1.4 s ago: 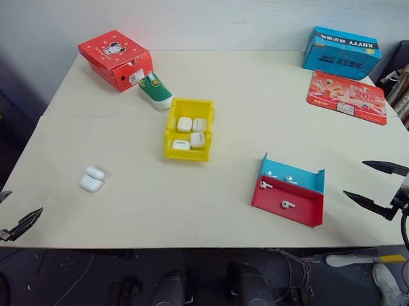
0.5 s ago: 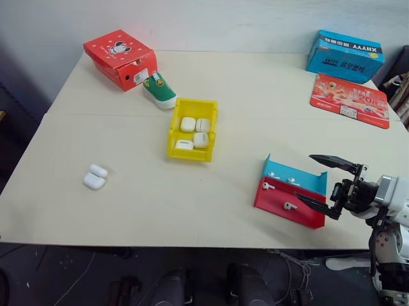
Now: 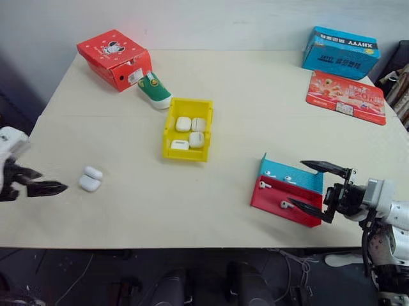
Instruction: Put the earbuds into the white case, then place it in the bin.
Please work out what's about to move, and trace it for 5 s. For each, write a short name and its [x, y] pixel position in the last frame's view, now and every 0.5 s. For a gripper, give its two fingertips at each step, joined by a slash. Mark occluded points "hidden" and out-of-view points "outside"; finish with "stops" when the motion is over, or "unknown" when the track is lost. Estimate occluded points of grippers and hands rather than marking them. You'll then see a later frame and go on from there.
white earbud charging case: [91, 179] [93, 178] [96, 177] [98, 166] [102, 141] [141, 151] [191, 176] [213, 186] [215, 188] [215, 191] [213, 192]
white earbud: [286, 205] [287, 204] [287, 204] [287, 203] [287, 203] [291, 205] [293, 207] stops
white earbud: [289, 180] [290, 180] [290, 179] [290, 179] [291, 179] [295, 181] [298, 182] [299, 183] hidden [300, 184] [300, 184]
left gripper: [43, 175]/[68, 187] [64, 173]/[85, 187] [85, 171]/[102, 186] [95, 161]/[112, 175] [97, 139]/[114, 152] [137, 146]/[155, 166] [187, 169]/[204, 193] [209, 177]/[225, 203] [211, 179]/[226, 205] [212, 181]/[227, 209] [210, 182]/[225, 211]
right gripper: [300, 161]/[287, 198] [299, 163]/[285, 199] [297, 164]/[283, 200] [300, 165]/[285, 201] [307, 167]/[292, 203] [322, 170]/[308, 205] [313, 179]/[305, 211] [298, 188]/[294, 209] [290, 196]/[287, 211] [292, 201]/[290, 214] [293, 202]/[292, 214]

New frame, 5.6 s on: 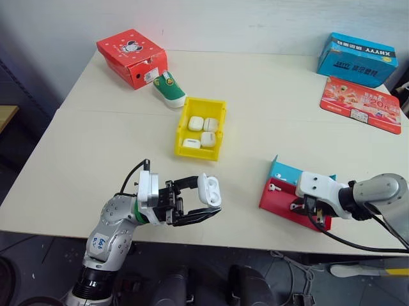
white earbud charging case: [210, 191] [215, 178] [222, 173] [222, 172] [223, 175] [222, 180] [210, 178] [212, 178] [213, 181] stops
white earbud: [295, 207] [281, 170] [229, 149] [229, 159] [229, 164] [226, 173] [213, 171] [214, 171] [215, 174] stops
left gripper: [206, 181]/[221, 209] [212, 169]/[227, 198] [219, 164]/[234, 193] [219, 164]/[234, 192] [220, 167]/[235, 194] [219, 171]/[234, 199] [207, 171]/[222, 195] [209, 171]/[224, 195] [210, 174]/[225, 197] [208, 175]/[224, 198] [207, 176]/[222, 199]
right gripper: [293, 203]/[291, 210] [280, 167]/[279, 175] [226, 141]/[222, 153] [227, 152]/[224, 164] [229, 152]/[225, 170] [267, 149]/[254, 189] [375, 177]/[349, 199] [338, 156]/[321, 181] [304, 164]/[298, 178] [298, 175]/[296, 186] [301, 178]/[300, 188]

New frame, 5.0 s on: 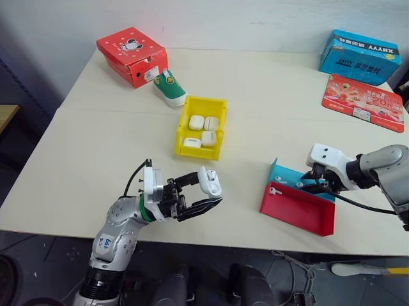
white earbud charging case: [210, 183] [210, 181] [211, 180] [214, 166] [217, 155] [218, 156] [216, 157] [214, 170] [211, 174] [182, 165] [188, 122]
white earbud: [212, 175] [212, 173] [213, 173] [216, 159] [219, 147] [220, 149] [218, 150] [217, 163] hidden hidden hidden
white earbud: [301, 185] [300, 184] [302, 182] [264, 162] [229, 148] [223, 156] [221, 162] [219, 173] hidden hidden hidden
left gripper: [207, 176]/[222, 199] [207, 175]/[223, 197] [208, 174]/[223, 196] [211, 160]/[227, 182] [214, 149]/[231, 170] [215, 150]/[231, 171] [213, 150]/[229, 171] [212, 161]/[221, 183] [208, 164]/[217, 187] [177, 157]/[189, 177] [183, 119]/[196, 131]
right gripper: [301, 178]/[300, 188] [300, 180]/[297, 187] [301, 179]/[298, 187] [264, 158]/[260, 167] [229, 144]/[225, 154] [224, 151]/[220, 161] [229, 154]/[223, 180] [232, 157]/[229, 170] [225, 167]/[222, 173] [287, 157]/[275, 173] [335, 150]/[305, 172]

